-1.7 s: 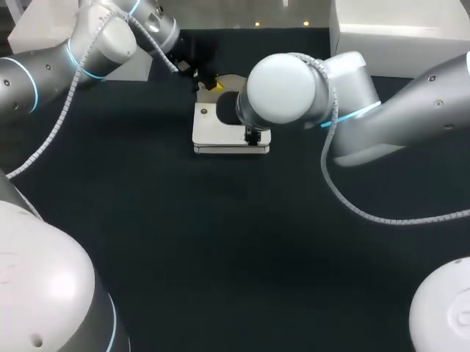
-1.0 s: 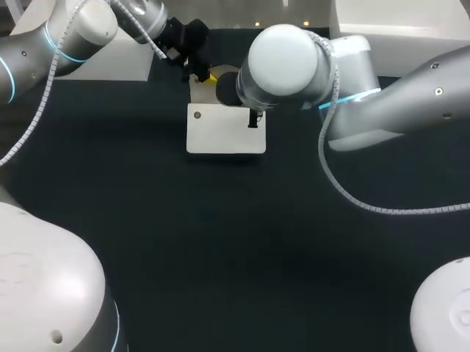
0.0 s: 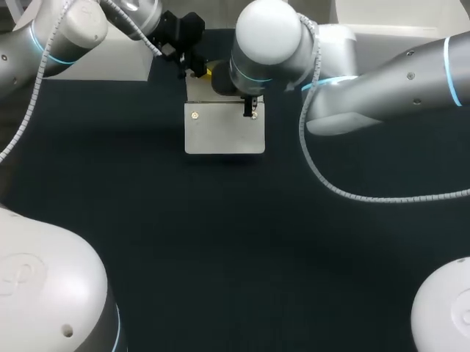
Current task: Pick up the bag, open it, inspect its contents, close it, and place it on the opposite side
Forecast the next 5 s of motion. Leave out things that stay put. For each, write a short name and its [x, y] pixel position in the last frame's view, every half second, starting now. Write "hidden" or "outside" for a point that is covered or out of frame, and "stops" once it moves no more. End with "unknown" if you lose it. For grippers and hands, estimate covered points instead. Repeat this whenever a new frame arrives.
robot's right gripper: [246, 90] [245, 93] [243, 101] [243, 106] [242, 106] [242, 109] [242, 110] [241, 110] [241, 106] [241, 98] [242, 88]

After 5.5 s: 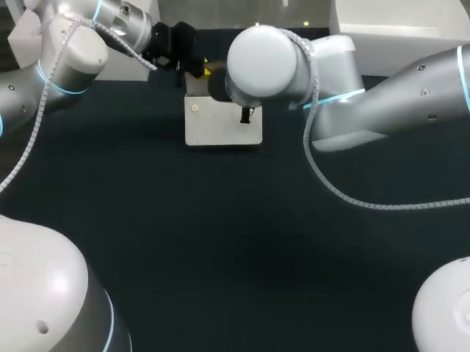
small white handbag: [223, 110] [225, 111] [224, 116] [223, 118] [222, 120] [222, 123] [222, 125] stops
robot's left gripper: [208, 69] [210, 75] [213, 82] [213, 82] [211, 88] [212, 92] [212, 97] stops
robot's right gripper: [245, 90] [248, 104] [250, 125] [249, 124] [247, 133] [244, 143] [246, 144] [245, 141] stops

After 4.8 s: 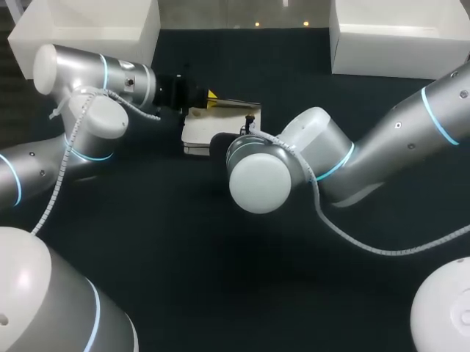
robot's left gripper: [212, 99] [212, 100] [211, 105] [211, 112] [208, 106] [208, 101] [206, 98] stops

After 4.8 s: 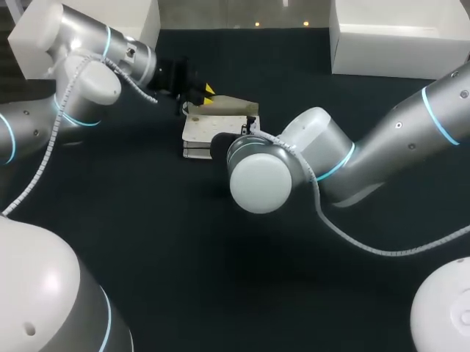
robot's left gripper: [209, 96] [211, 102] [207, 116] [206, 113] [208, 107] [207, 116] [204, 123] stops

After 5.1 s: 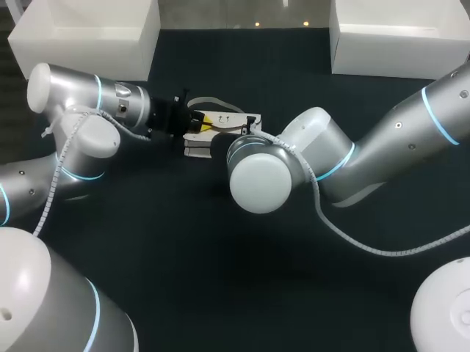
robot's left gripper: [207, 122] [205, 123] [207, 122] [208, 121] [206, 120] [202, 112] [192, 108] [176, 108] [168, 104] [168, 102] [158, 102]
robot's right gripper: [245, 140] [244, 140] [244, 140] [244, 140] [244, 141] [244, 135] [246, 128] [252, 116] [253, 107] [255, 101] [261, 89]

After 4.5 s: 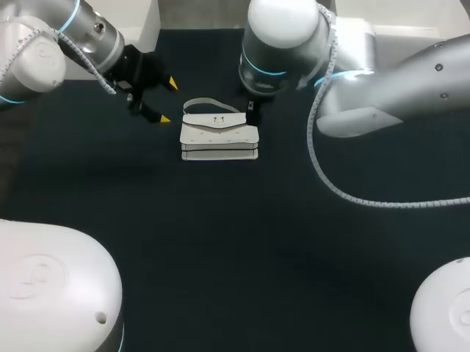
robot's left gripper: [168, 102] [158, 102] [158, 103] [158, 107] [158, 109] [163, 117] [176, 119] [181, 120] [184, 120] stops
robot's right gripper: [255, 101] [261, 89] [268, 97] [275, 102] [277, 104] [270, 113] [262, 118] [257, 121] [252, 121] [249, 124] [250, 128]

